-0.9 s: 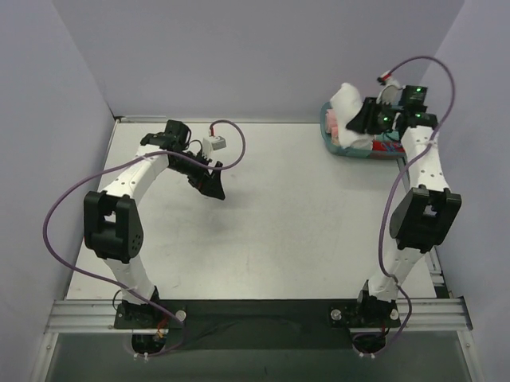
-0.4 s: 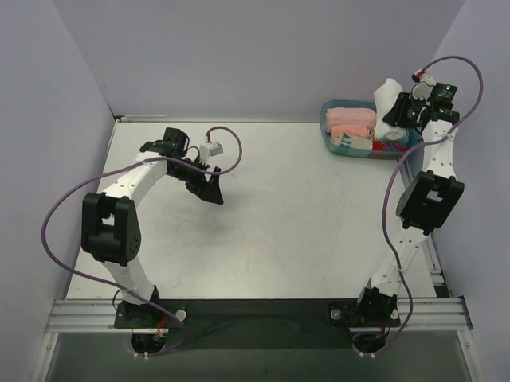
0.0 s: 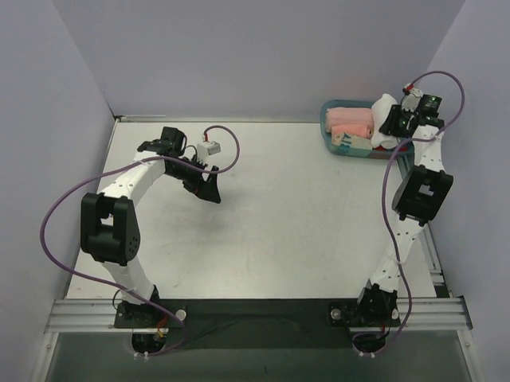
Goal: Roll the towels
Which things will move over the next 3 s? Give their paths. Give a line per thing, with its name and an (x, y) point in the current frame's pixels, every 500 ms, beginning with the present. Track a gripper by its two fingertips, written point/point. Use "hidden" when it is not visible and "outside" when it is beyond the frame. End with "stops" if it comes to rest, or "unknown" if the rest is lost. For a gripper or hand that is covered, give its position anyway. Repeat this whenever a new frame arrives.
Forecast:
robot's left gripper: (208, 192)/(220, 201) (208, 193)/(220, 201) (208, 191)/(220, 199) (208, 191)/(220, 200) (208, 191)/(220, 199) (209, 189)/(221, 197) (207, 173)/(220, 181)
robot's right gripper: (380, 131)/(387, 132) (379, 132)/(386, 134) (373, 129)/(393, 134) (376, 129)/(400, 134) (376, 126)/(400, 131) (379, 117)/(405, 121) (364, 124)/(390, 128)

